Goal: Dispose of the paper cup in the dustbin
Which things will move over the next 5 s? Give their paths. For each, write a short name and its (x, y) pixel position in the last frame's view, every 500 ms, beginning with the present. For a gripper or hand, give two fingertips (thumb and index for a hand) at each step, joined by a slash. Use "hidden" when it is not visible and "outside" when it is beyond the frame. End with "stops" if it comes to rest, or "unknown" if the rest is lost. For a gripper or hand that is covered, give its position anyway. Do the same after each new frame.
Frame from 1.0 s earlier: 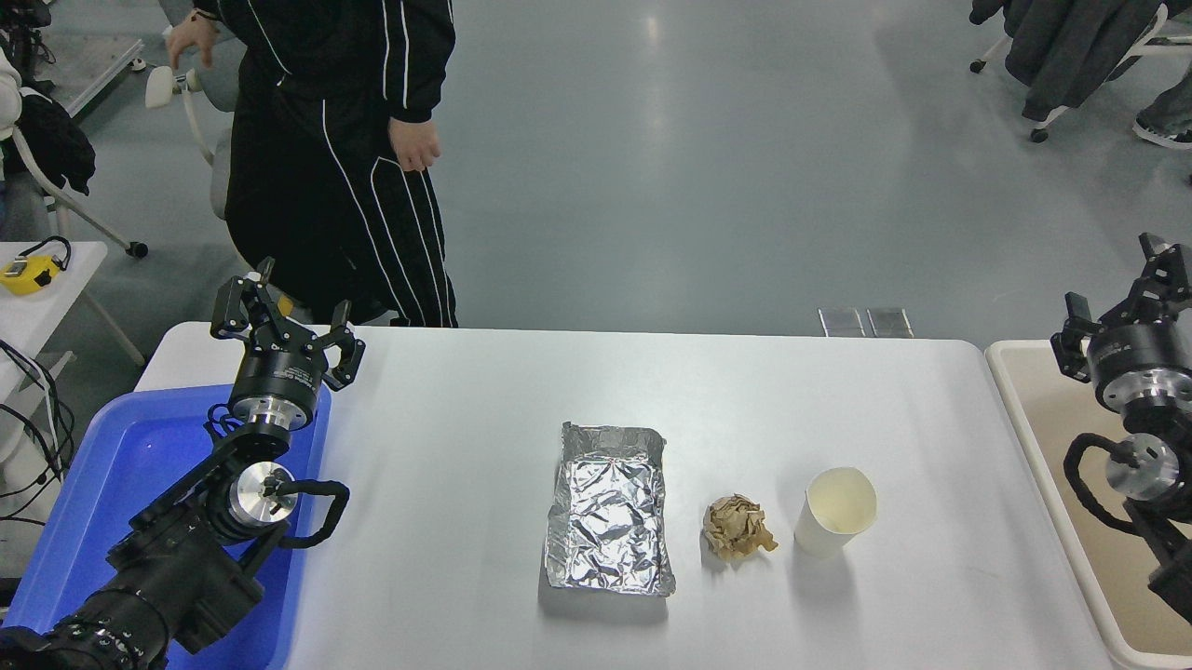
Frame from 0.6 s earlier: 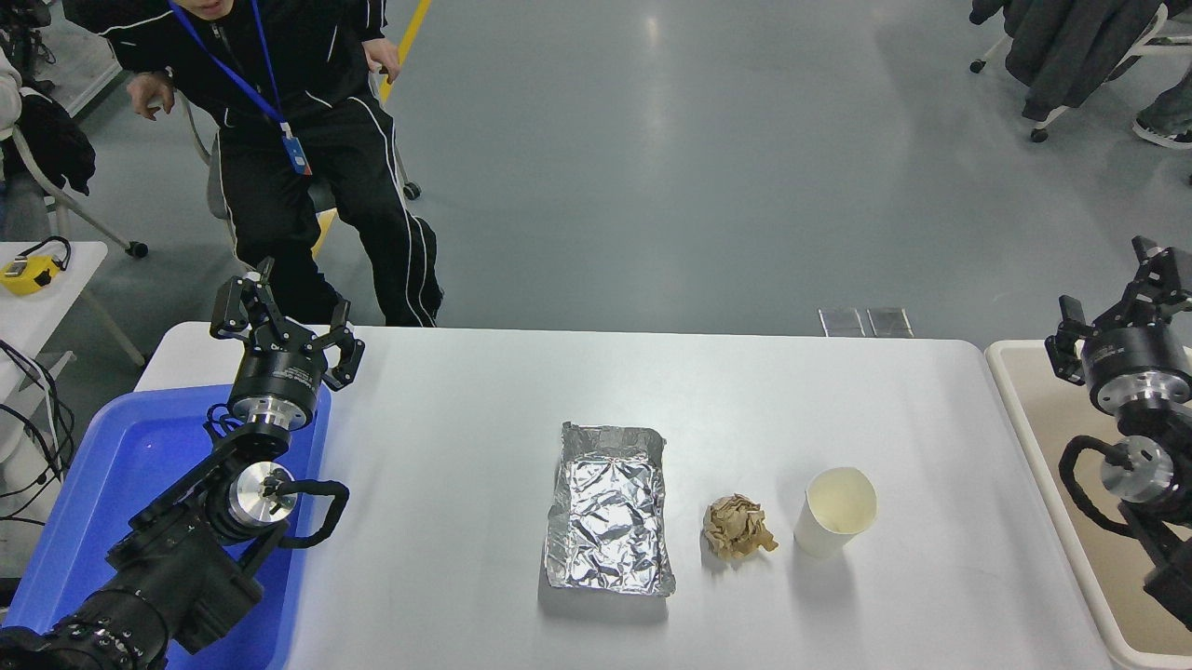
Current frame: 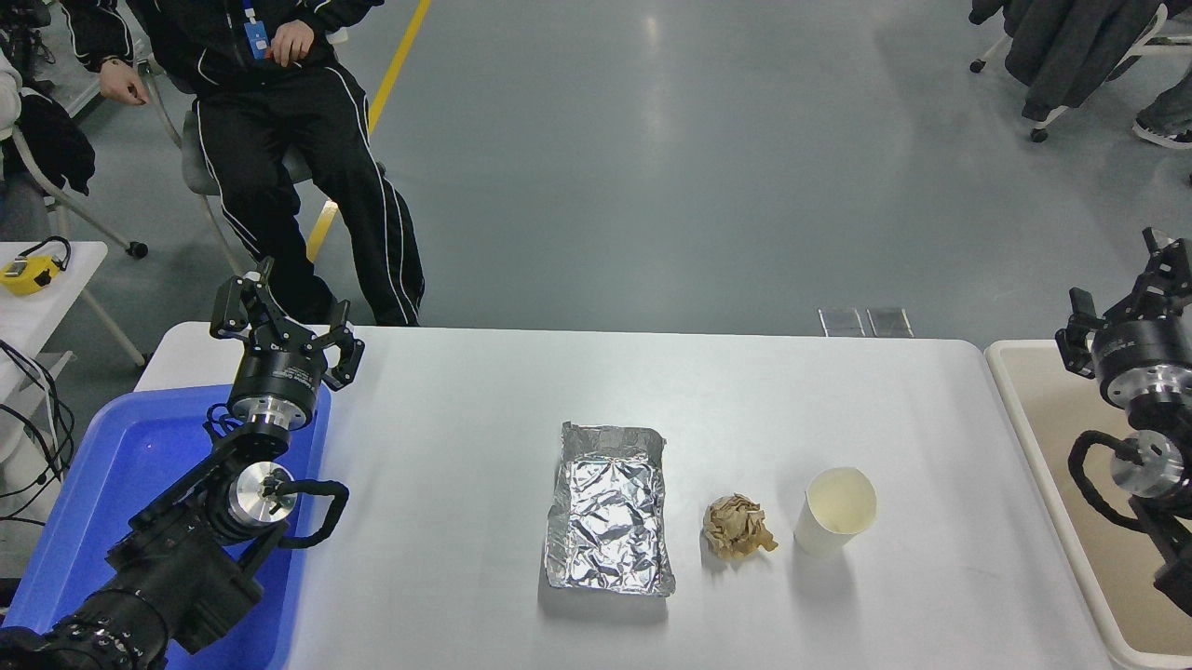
white paper cup: (834, 510) (834, 510) (834, 510) (834, 510) (834, 510) (834, 510) (837, 507) (843, 502) (945, 310) (1149, 321) hidden
right gripper: (1076, 290)/(1149, 231) (1054, 289)/(1118, 225) (1049, 208)/(1065, 136) (920, 311)/(920, 298) (867, 458)/(856, 445) (852, 507)/(832, 493) (852, 516)/(831, 498) (875, 512)/(848, 487) (978, 327)/(959, 306) outside outside
human hand on the left: (145, 97)/(136, 104) (206, 106)/(204, 126) (205, 77)/(194, 90) (260, 54)/(271, 67) (263, 54)/(277, 66) (247, 54)/(261, 67) stops
human hand on the right: (272, 48)/(281, 65) (283, 36)/(294, 54) (278, 32)/(285, 52) (262, 58)/(251, 77) (267, 60)/(251, 79) (254, 61)/(243, 83) stops

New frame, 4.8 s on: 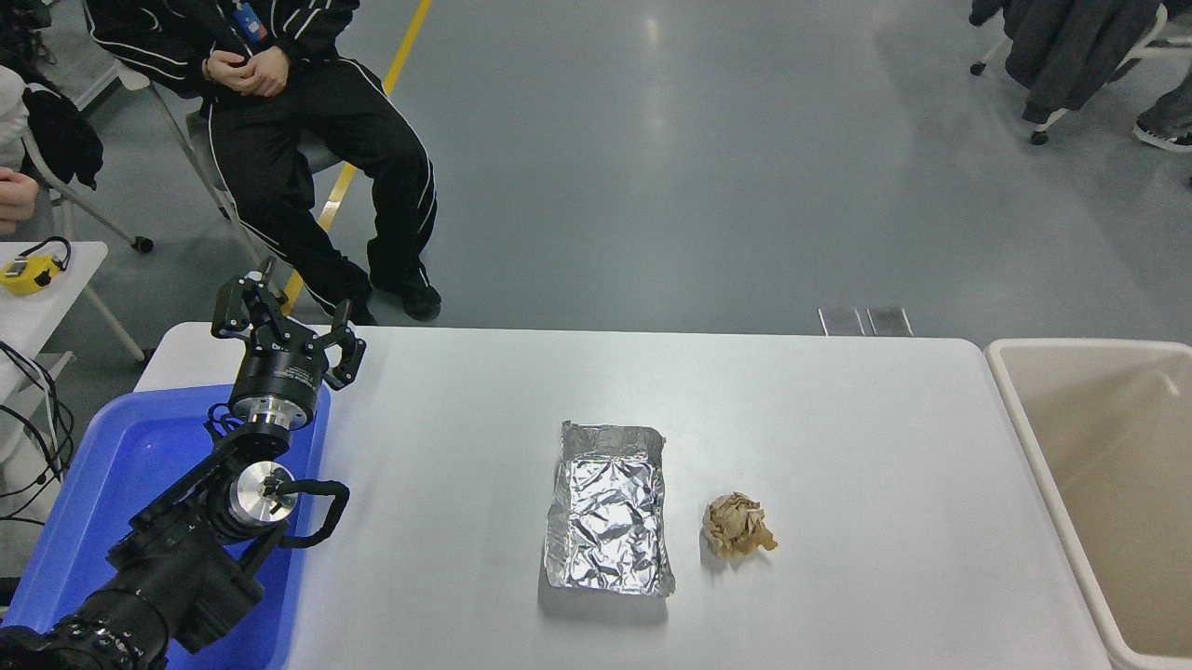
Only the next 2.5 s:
right gripper: outside (1186, 551)/(1177, 497) (1182, 538)/(1168, 476) outside (1067, 210)/(1117, 123) (998, 262)/(1067, 193)
human hand on the left: (242, 58)/(255, 71) (241, 56)/(255, 69) (257, 56)/(273, 69) (275, 56)/(292, 69) (248, 57)/(266, 69) (242, 55)/(259, 69)
human hand on the right: (248, 63)/(236, 86) (248, 62)/(236, 84) (264, 61)/(250, 82) (281, 60)/(265, 80) (259, 61)/(246, 83) (254, 61)/(241, 82)

